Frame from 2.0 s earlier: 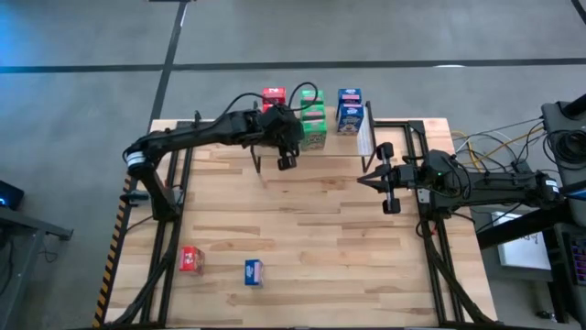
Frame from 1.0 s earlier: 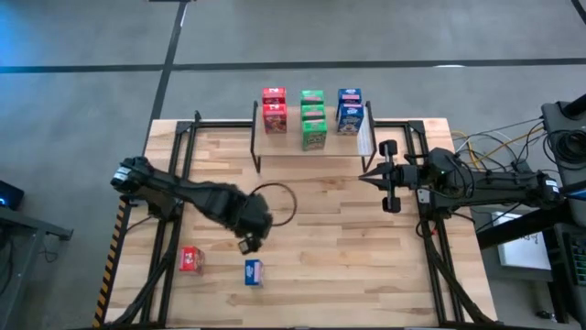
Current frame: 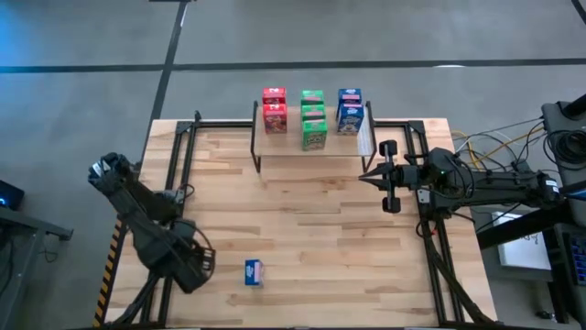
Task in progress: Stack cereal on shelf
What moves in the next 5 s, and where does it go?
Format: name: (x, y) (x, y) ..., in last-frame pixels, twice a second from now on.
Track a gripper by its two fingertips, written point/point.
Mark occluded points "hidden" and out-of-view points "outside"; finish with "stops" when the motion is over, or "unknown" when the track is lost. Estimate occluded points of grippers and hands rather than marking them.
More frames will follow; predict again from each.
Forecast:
red cereal box: (191, 260) (191, 260) (191, 260) (191, 260) (192, 260) (192, 260) (194, 260) (210, 256) (233, 222) (255, 182) (272, 150)
robot's left gripper: (179, 253)/(194, 256) (179, 258)/(195, 260) (179, 258)/(195, 260) (179, 258)/(195, 260) (179, 258)/(195, 260) (181, 258)/(196, 260) (184, 259)/(195, 261) (193, 257)/(203, 261) (213, 230)/(222, 237) (243, 179)/(248, 191) (266, 143)/(268, 153)

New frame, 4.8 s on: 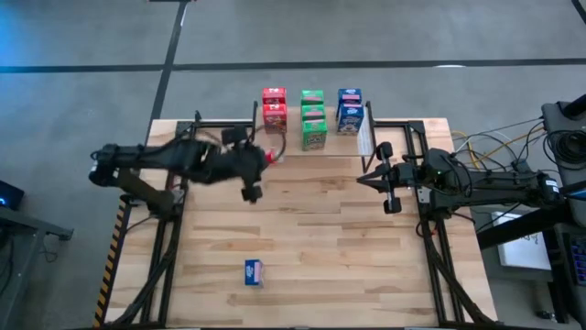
red cereal box: (269, 158) (277, 138) stops
robot's left gripper: (263, 154)/(266, 165) (270, 131)/(271, 140) (274, 130)/(275, 138) (274, 132)/(275, 142) (274, 127)/(276, 140) (269, 122)/(271, 136) (261, 146)/(261, 154) (260, 137)/(261, 139) (263, 130)/(264, 133) (259, 133)/(260, 135) (274, 144)/(275, 146)

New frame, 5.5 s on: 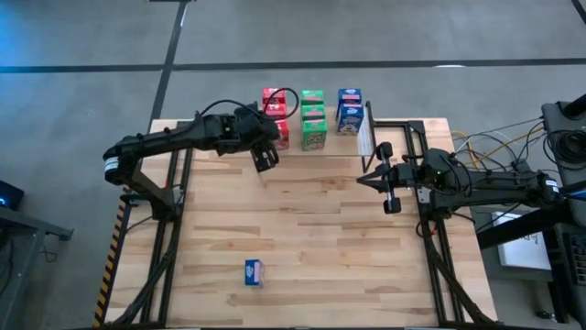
robot's left gripper: (270, 136)/(271, 138) (267, 132)/(268, 135) (270, 158)/(270, 161) (267, 204)/(267, 207) (263, 223)/(264, 226) (255, 232)/(255, 234) (252, 225)/(253, 228) (245, 250)/(245, 253) (235, 284)/(235, 287) (242, 295)/(242, 297) (250, 288)/(250, 291)
robot's right gripper: (358, 180)/(358, 180) (358, 180)/(358, 180) (358, 180)/(358, 180) (358, 180)/(358, 180) (359, 178)/(359, 178) (341, 178)/(341, 178) (307, 200)/(307, 200) (294, 240)/(294, 240) (282, 267)/(282, 267) (267, 263)/(267, 263) (259, 250)/(259, 250)

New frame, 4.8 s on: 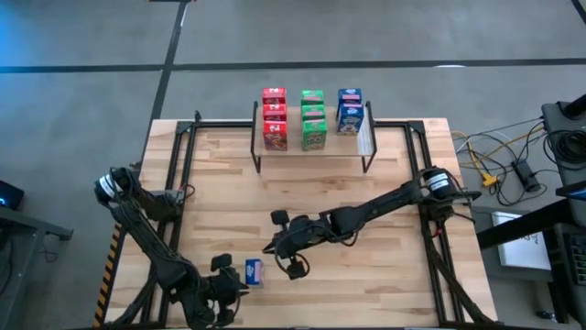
robot's left gripper: (249, 291)/(249, 293) (248, 285)/(249, 287) (246, 281)/(247, 284) (244, 285)/(244, 288) (249, 289)/(249, 292) (245, 282)/(245, 285) (246, 275)/(246, 277) stops
robot's right gripper: (263, 252)/(263, 252) (261, 252)/(261, 252) (265, 261)/(265, 261) (273, 257)/(273, 257) (268, 264)/(266, 259) (269, 276)/(260, 256) (260, 276)/(251, 254) (260, 280)/(251, 261) (260, 276)/(253, 262) (259, 275)/(252, 261) (258, 272)/(254, 264)

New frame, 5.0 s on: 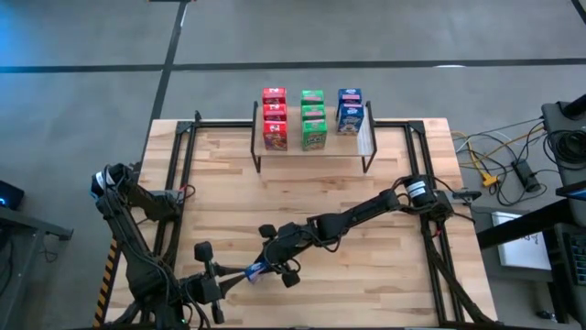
blue cereal box: (259, 270) (276, 266) (308, 241) (332, 201) (342, 166) (345, 154) (348, 147) (351, 139) stops
robot's left gripper: (246, 271)/(247, 274) (246, 263)/(247, 266) (269, 262)/(270, 265) (282, 267)/(282, 270) (278, 243)/(278, 246) (272, 227)/(272, 230) (266, 222)/(266, 224) stops
robot's right gripper: (258, 272)/(254, 264) (275, 269)/(270, 261) (310, 247)/(305, 238) (334, 206)/(333, 196) (341, 164)/(342, 155) (351, 137)/(352, 129) (352, 137)/(353, 129) (351, 136)/(352, 128) (351, 135)/(354, 125) stops

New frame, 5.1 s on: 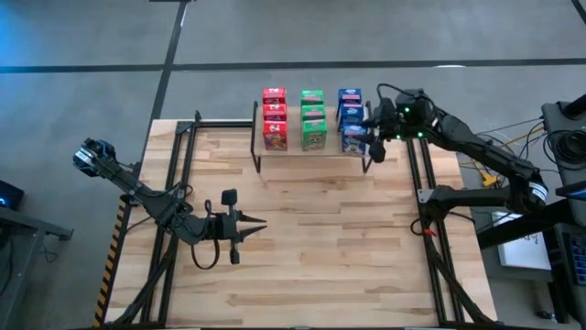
robot's right gripper: (353, 135)/(355, 125) (348, 137)/(350, 128) (347, 136)/(349, 126) (346, 138)/(348, 128) (346, 138)/(348, 129) (346, 138)/(350, 126) (349, 136)/(353, 122) (354, 125)/(358, 112) (353, 147)/(355, 143) (359, 140)/(359, 140) (361, 136)/(361, 136)

